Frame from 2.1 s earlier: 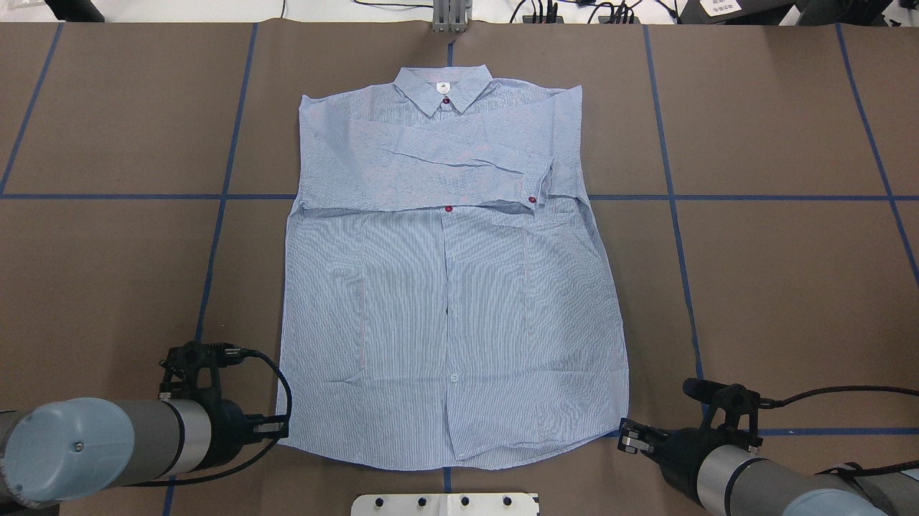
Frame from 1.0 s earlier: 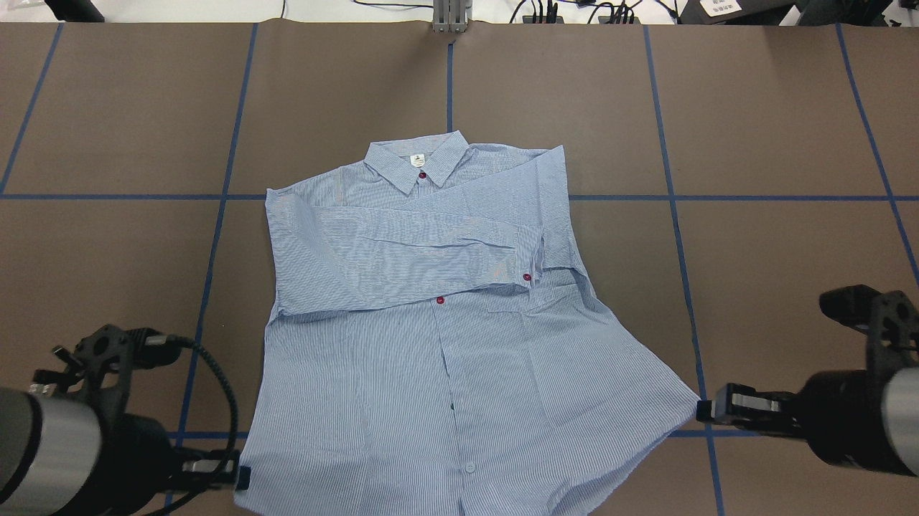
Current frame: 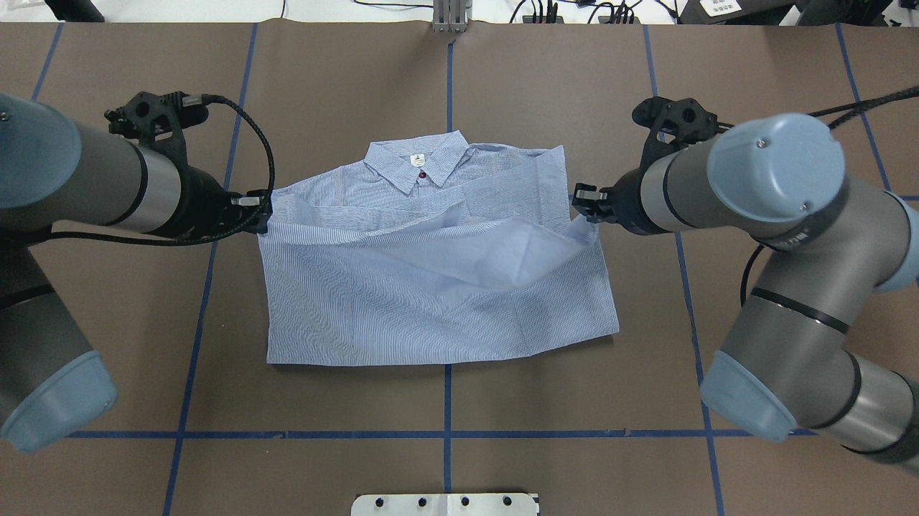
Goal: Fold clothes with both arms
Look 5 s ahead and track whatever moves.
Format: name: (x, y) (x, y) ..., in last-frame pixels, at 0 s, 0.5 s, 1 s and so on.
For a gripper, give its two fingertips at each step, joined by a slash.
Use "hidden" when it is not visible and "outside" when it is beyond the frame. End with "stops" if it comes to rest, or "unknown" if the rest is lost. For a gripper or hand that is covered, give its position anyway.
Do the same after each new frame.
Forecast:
light blue striped shirt: (435, 258) (432, 249) (431, 239) (429, 228) stops
robot's left gripper: (265, 229)/(265, 229) (266, 182)/(266, 182) (260, 145)/(260, 145) (258, 145)/(258, 145) (265, 157)/(265, 157) (268, 175)/(268, 175) (256, 182)/(285, 183) (232, 240)/(280, 245) (254, 310)/(297, 313) (274, 328)/(299, 329) (282, 331)/(288, 332)
robot's right gripper: (592, 218)/(592, 218) (560, 142)/(560, 142) (565, 73)/(565, 73) (565, 72)/(565, 72) (551, 103)/(551, 103) (564, 134)/(564, 134) (557, 128)/(569, 130) (560, 126)/(609, 136) stops

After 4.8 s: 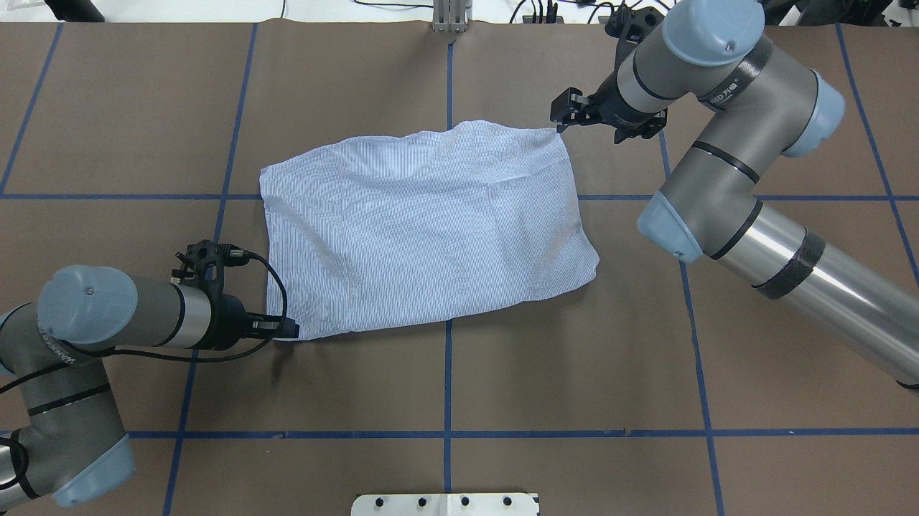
light blue striped shirt: (428, 228) (425, 227) (405, 215) (386, 198) (379, 182) stops
robot's left gripper: (278, 330)/(296, 331) (271, 326)/(272, 326) (228, 259)/(229, 259) (226, 147)/(226, 147) (262, 74)/(262, 74) (234, 52)/(260, 61) (205, 81)/(253, 92) (201, 93)/(249, 101) (202, 95)/(250, 103) stops
robot's right gripper: (560, 128)/(612, 138) (556, 128)/(608, 138) (549, 137)/(602, 146) (545, 141)/(597, 150) (534, 147)/(587, 157) (501, 163)/(553, 178) (461, 208)/(507, 233) (458, 235)/(493, 264) (456, 244)/(485, 269) (457, 252)/(486, 277) (458, 253)/(485, 277)

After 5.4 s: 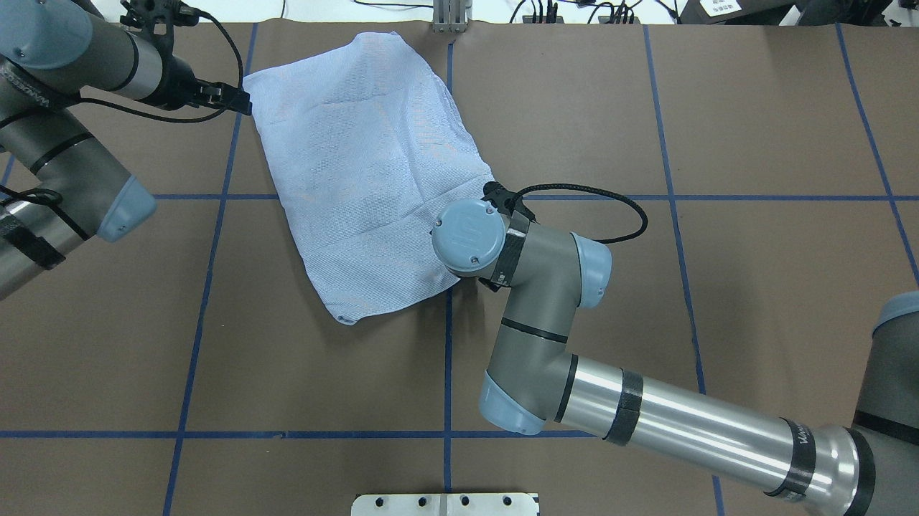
light blue striped shirt: (376, 176) (376, 176) (385, 190) (390, 205) (391, 212) (391, 213) (395, 217) (411, 234) (430, 283) (435, 280) (435, 259)
robot's left gripper: (203, 102)/(250, 110) (205, 104)/(253, 111) (254, 156)/(299, 158) (292, 274)/(338, 271) (313, 356)/(360, 340) (318, 367)/(349, 353) (333, 364)/(337, 362) (341, 375)/(341, 375) (327, 409)/(328, 409) (342, 335)/(343, 334) (347, 241)/(348, 241)
robot's right gripper: (460, 255)/(476, 269) (464, 261)/(465, 262) (471, 279)/(472, 280) (463, 307)/(464, 308) (462, 309)/(464, 310) (463, 308)/(465, 310) (472, 310)/(473, 311) (486, 354)/(488, 355) (503, 389)/(505, 390) (506, 346)/(508, 347) (499, 265)/(501, 267)

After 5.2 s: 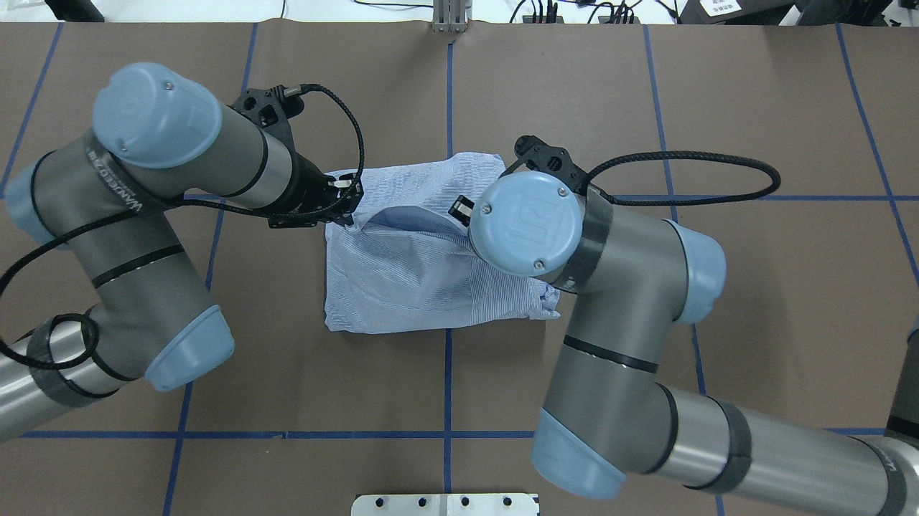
light blue striped shirt: (435, 249) (434, 243) (434, 231) (433, 227) (432, 219) stops
robot's left gripper: (348, 218)/(349, 218) (340, 193)/(341, 193) (348, 183)/(348, 183) (338, 169)/(343, 168) (288, 153)/(327, 150) (196, 145)/(249, 157) (27, 109)/(82, 139) outside outside outside outside
robot's right gripper: (490, 234)/(492, 235) (469, 167)/(470, 168) (468, 159)/(469, 160) (462, 147)/(470, 150) (454, 115)/(497, 130) (524, 107)/(580, 114) (738, 118)/(798, 106) outside outside outside outside

